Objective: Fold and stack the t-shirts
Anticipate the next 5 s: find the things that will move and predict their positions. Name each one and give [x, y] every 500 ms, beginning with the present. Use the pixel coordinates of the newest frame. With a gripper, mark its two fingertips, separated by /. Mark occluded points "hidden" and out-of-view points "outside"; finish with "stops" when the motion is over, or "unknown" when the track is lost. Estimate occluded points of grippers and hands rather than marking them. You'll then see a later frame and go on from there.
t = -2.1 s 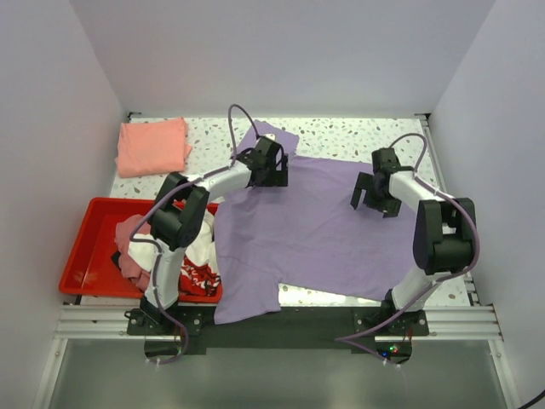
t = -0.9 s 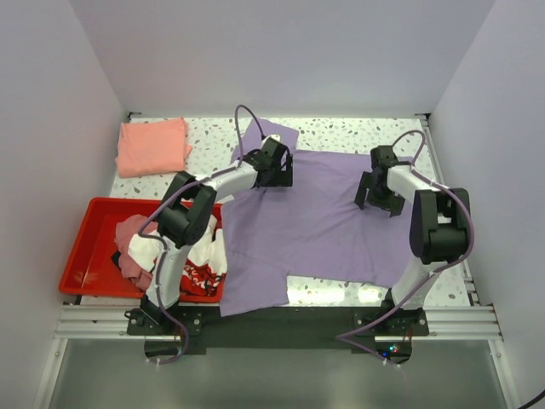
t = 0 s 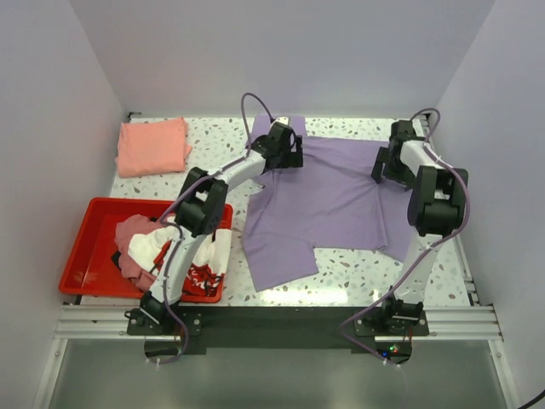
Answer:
robot's left gripper: [275, 163]/[300, 163] [285, 160]/[309, 161] [298, 162]/[323, 165] [294, 191]/[318, 192] [295, 193]/[320, 193] [297, 202]/[322, 203] [283, 183]/[311, 185] [262, 181]/[284, 182] [266, 193]/[269, 193] [247, 193]/[253, 193] [242, 168]/[268, 164]
robot's right gripper: [380, 183]/[406, 189] [382, 180]/[409, 187] [378, 153]/[404, 160] [375, 158]/[399, 165] [377, 152]/[401, 159] [375, 147]/[399, 153] [356, 143]/[384, 145] [358, 196]/[386, 203] stops

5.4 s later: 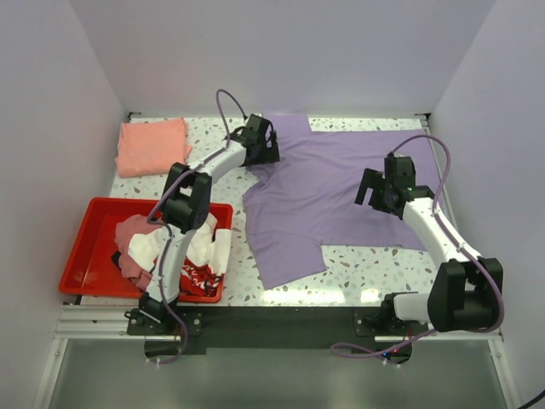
robot's left gripper: [250, 164]/[275, 160] [245, 155]/[269, 151] [240, 150]/[264, 145] [241, 145]/[265, 139] [265, 205]/[293, 208] [253, 274]/[282, 281] [255, 284]/[270, 287] [265, 286]/[266, 286] [264, 280]/[264, 280] [270, 260]/[270, 260] [271, 254]/[271, 254]
robot's right gripper: [358, 200]/[386, 208] [361, 202]/[389, 210] [362, 203]/[390, 211] [366, 201]/[394, 210] [373, 202]/[402, 213] [373, 205]/[402, 216] [372, 207]/[401, 218] [372, 207]/[401, 218] [403, 212]/[428, 231] [430, 230]/[448, 255] [430, 236]/[442, 254]

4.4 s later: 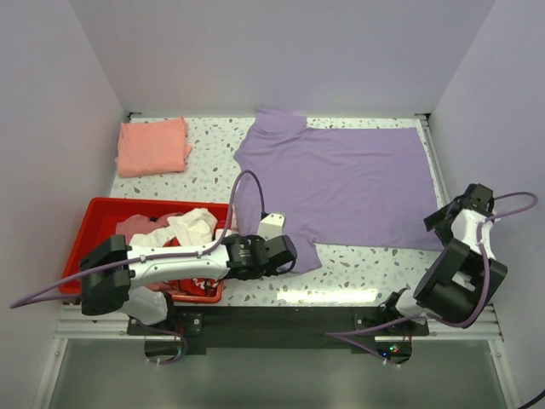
purple t-shirt: [329, 190] [329, 189] [329, 190] [329, 194] [329, 199] [329, 199] [330, 190] [332, 182] stops
robot's left gripper: [269, 262]/[269, 262] [272, 254]/[272, 254] [265, 255]/[265, 255] [257, 268]/[257, 268] [257, 287]/[257, 287] [259, 253]/[259, 253] [261, 212]/[261, 212] [257, 187]/[257, 187] [257, 170]/[257, 170] [256, 167]/[256, 167] [239, 163]/[265, 160]
robot's right gripper: [430, 230]/[448, 255] [431, 235]/[444, 255] [433, 239]/[438, 248] [437, 246]/[438, 247] [442, 248]/[443, 249] [441, 245]/[443, 246] [443, 227]/[445, 229] [443, 209]/[444, 211] [440, 204]/[442, 206] [435, 203]/[438, 206] [426, 188]/[448, 207]

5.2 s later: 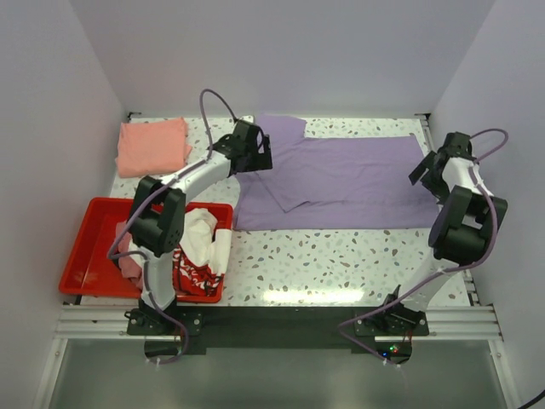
purple t-shirt: [333, 179] [333, 179] [330, 186] [327, 195] stops
robot's left gripper: [242, 167]/[268, 164] [252, 204]/[277, 201] [253, 218]/[278, 216] [250, 229]/[277, 228] [269, 222]/[293, 223] [278, 226]/[291, 228] [283, 228]/[291, 229] [287, 229]/[288, 229] [288, 227]/[288, 227] [298, 210]/[298, 210] [301, 204]/[301, 204]
robot's right gripper: [415, 184]/[438, 202] [374, 206]/[399, 219] [376, 216]/[401, 230] [377, 222]/[402, 237] [376, 209]/[402, 223] [371, 210]/[397, 224] stops

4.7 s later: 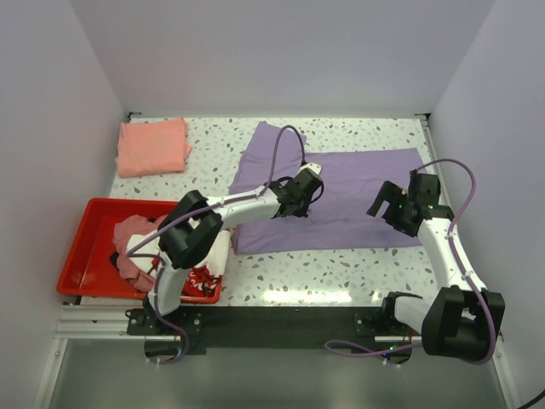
robot's left gripper: [300, 209]/[300, 209] [299, 199]/[308, 203] [289, 195]/[315, 205] [283, 215]/[309, 224] [281, 222]/[306, 228] [280, 225]/[306, 230] [283, 166]/[311, 167] [247, 129]/[272, 124] [251, 133]/[273, 129] [259, 134]/[269, 132] [265, 136]/[265, 136]
robot's right gripper: [368, 212]/[393, 226] [368, 212]/[393, 226] [368, 213]/[393, 227] [363, 225]/[387, 239] [365, 228]/[388, 243] [366, 233]/[389, 250] [379, 196]/[405, 211] [374, 198]/[400, 213] [372, 200]/[397, 215] stops

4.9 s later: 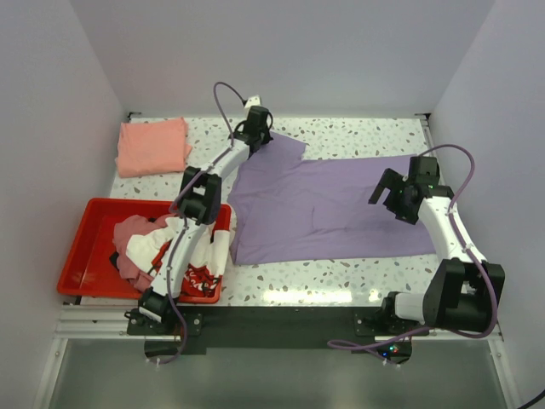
purple t-shirt: [329, 205] [329, 205] [329, 205] [329, 205] [329, 205] [329, 205] [329, 206] [331, 208] [334, 213] [335, 218] [336, 221]
robot's left gripper: [265, 136]/[265, 136] [269, 140]/[269, 140] [279, 143]/[279, 143] [280, 138]/[280, 138] [280, 138]/[280, 138] [279, 141]/[279, 141] [280, 142]/[280, 142] [276, 154]/[276, 154] [273, 172]/[273, 172] [265, 183]/[265, 183] [260, 191]/[260, 191]
robot's right gripper: [370, 202]/[395, 216] [375, 192]/[400, 206] [390, 152]/[414, 165] [404, 149]/[427, 162] [407, 152]/[422, 159] [412, 158]/[418, 161] [414, 160]/[414, 160] [410, 169]/[410, 169] [418, 175]/[418, 175] [426, 178]/[426, 178] [431, 189]/[431, 189]

